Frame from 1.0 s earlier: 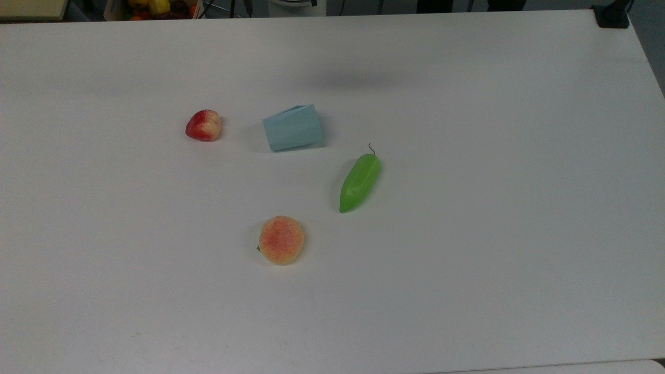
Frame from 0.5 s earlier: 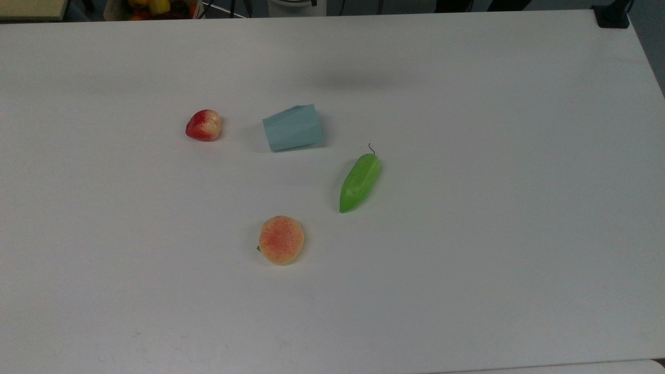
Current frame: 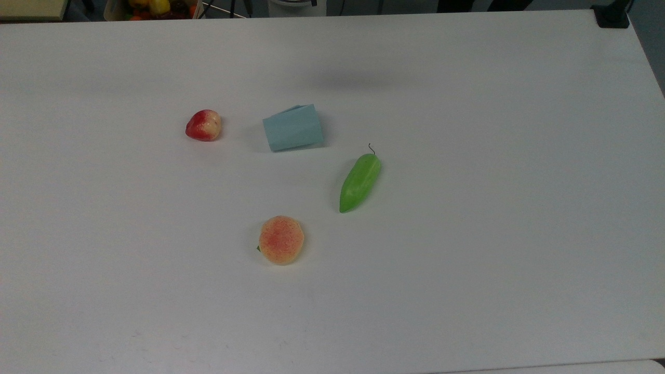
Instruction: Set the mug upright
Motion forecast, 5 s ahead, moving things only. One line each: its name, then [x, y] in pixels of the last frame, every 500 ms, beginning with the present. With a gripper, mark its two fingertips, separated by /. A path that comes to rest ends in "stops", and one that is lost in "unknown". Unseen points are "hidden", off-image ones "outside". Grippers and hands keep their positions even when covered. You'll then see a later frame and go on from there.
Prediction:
teal hexagonal mug: [294, 128] [294, 128] [294, 128] [294, 128] [294, 128] [294, 128] [294, 128] [295, 127] [301, 125] [309, 121] [322, 107]
gripper: [252, 12]/[309, 2] [252, 12]/[309, 2] [267, 6]/[325, 1] [307, 14]/[361, 21] [315, 57]/[358, 69] [301, 98]/[337, 112] [290, 111]/[322, 125] [285, 119]/[302, 127] [288, 121]/[295, 124] [291, 119]/[294, 121] [300, 104]/[304, 105]

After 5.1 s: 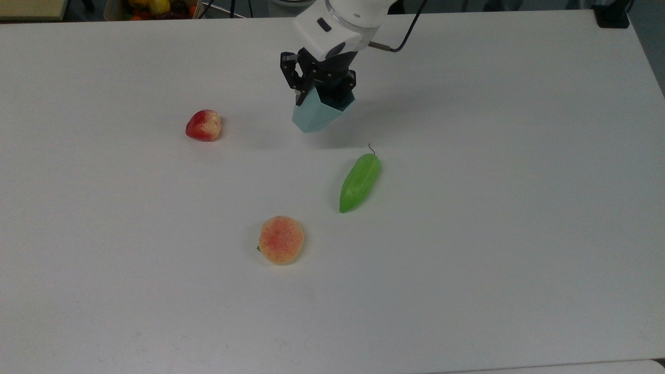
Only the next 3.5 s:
teal hexagonal mug: [323, 105] [317, 95] [293, 116] [288, 136] stops
gripper: [301, 102]/[305, 103] [293, 100]/[298, 99] [273, 127]/[277, 126] [271, 146]/[275, 145] [265, 148]/[283, 143] [253, 145]/[295, 133] [242, 98]/[293, 89] [233, 1]/outside

